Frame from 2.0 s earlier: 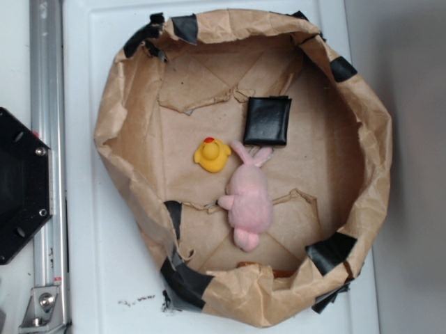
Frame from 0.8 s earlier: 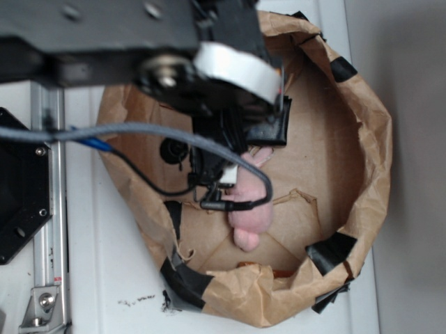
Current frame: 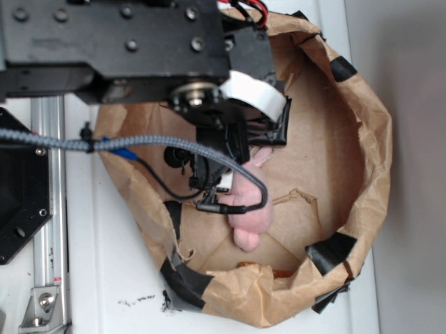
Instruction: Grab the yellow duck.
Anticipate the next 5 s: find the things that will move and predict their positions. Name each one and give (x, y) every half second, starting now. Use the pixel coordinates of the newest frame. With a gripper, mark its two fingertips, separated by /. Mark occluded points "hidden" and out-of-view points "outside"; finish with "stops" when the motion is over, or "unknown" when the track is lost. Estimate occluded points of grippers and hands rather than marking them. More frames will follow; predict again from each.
yellow rubber duck: hidden hidden (212, 155) (212, 154) (208, 153) hidden hidden hidden hidden hidden (153, 136)
pink plush bunny: (248, 198) (248, 198) (248, 198) (248, 198) (248, 201) (249, 210) (251, 221) stops
black leather wallet: (267, 121) (267, 121) (267, 121) (268, 121) (270, 122) (274, 127) (277, 134) stops
black robot gripper: (213, 170)/(226, 90) (207, 168)/(221, 91) (210, 159)/(219, 90) (221, 157)/(227, 92) (233, 164)/(238, 102) (228, 179)/(234, 116) (213, 196)/(222, 128) (192, 196)/(201, 127) (163, 195)/(152, 123) (167, 190)/(159, 118) (171, 177)/(167, 109)

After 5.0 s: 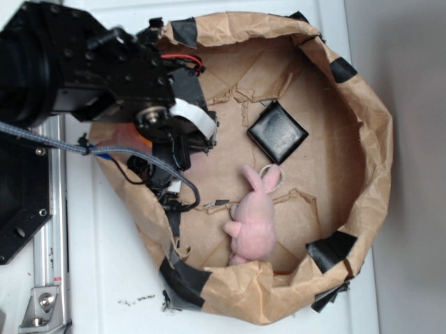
yellow rubber duck: (153, 136) hidden (162, 141) (162, 141) hidden hidden (178, 137) hidden hidden hidden (196, 140)
black robot gripper: (171, 177)/(167, 109) (156, 174)/(154, 105) (149, 166)/(153, 102) (158, 164)/(163, 110) (197, 175)/(210, 118) (197, 173)/(208, 115) (198, 170)/(206, 111) (182, 183)/(193, 109) (180, 191)/(192, 115) (175, 187)/(190, 115) (174, 182)/(186, 113)

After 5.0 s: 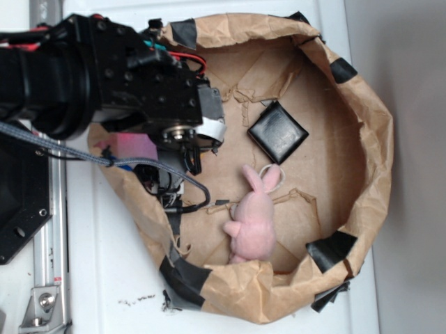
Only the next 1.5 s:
black robot gripper: (174, 182)/(186, 113) (185, 175)/(192, 112) (191, 156)/(194, 117) (190, 152)/(192, 118)

